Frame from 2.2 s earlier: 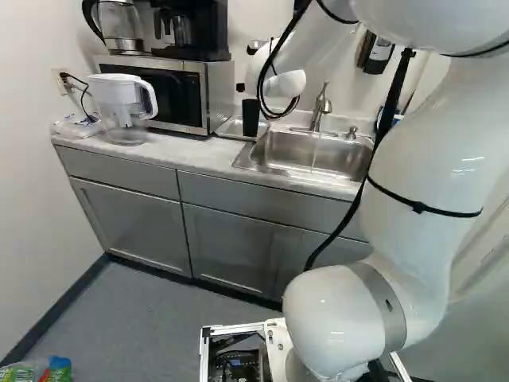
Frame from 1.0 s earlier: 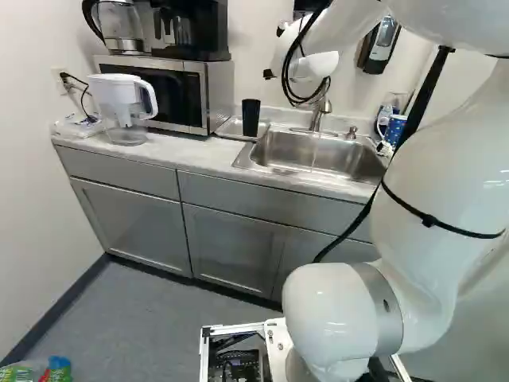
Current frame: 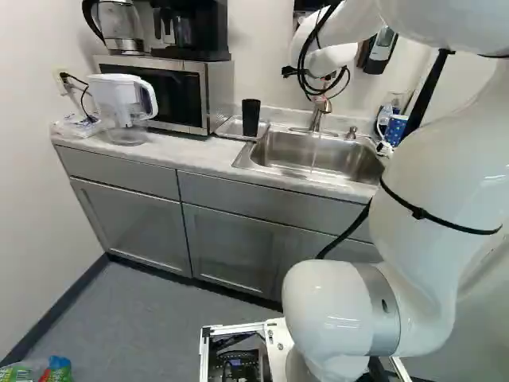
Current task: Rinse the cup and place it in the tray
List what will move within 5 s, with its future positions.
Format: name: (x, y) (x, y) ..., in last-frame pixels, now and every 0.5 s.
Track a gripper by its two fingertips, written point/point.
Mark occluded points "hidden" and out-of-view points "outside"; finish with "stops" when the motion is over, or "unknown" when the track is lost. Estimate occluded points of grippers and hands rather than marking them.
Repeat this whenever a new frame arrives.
black robot gripper: (285, 75)/(324, 78) (291, 71)/(330, 74) (295, 69)/(333, 72) (296, 69)/(334, 72) (296, 71)/(333, 74) (295, 74)/(333, 77) (294, 77)/(331, 80) (292, 80)/(330, 84) (289, 80)/(327, 83) (285, 79)/(324, 82) (281, 84)/(321, 88)

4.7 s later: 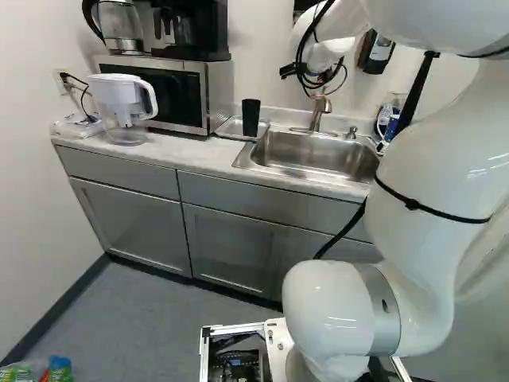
metal faucet handle: (322, 91) hidden hidden hidden hidden hidden hidden hidden (312, 89) (308, 88) (303, 88)
black robot gripper: (283, 78)/(322, 82) (280, 88)/(320, 92) (276, 99)/(317, 103) (285, 111)/(326, 114) (295, 114)/(336, 117) stops

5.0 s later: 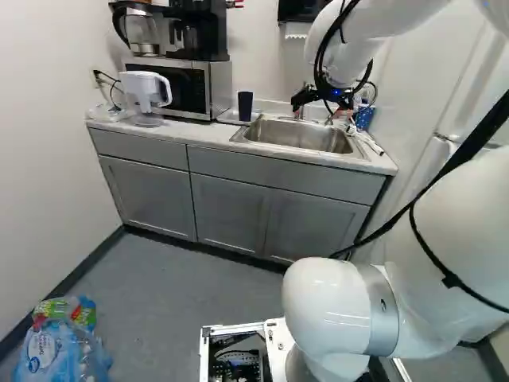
metal faucet handle: (303, 88) (298, 86) (295, 86) stops
black robot gripper: (295, 114)/(336, 117) (295, 114)/(336, 117) (295, 114)/(336, 117) (295, 114)/(336, 118) (294, 115)/(335, 119) (289, 119)/(331, 123) (283, 127)/(324, 133) (275, 140)/(317, 146) (268, 154)/(312, 160) (264, 166)/(308, 171) (260, 175)/(305, 181)

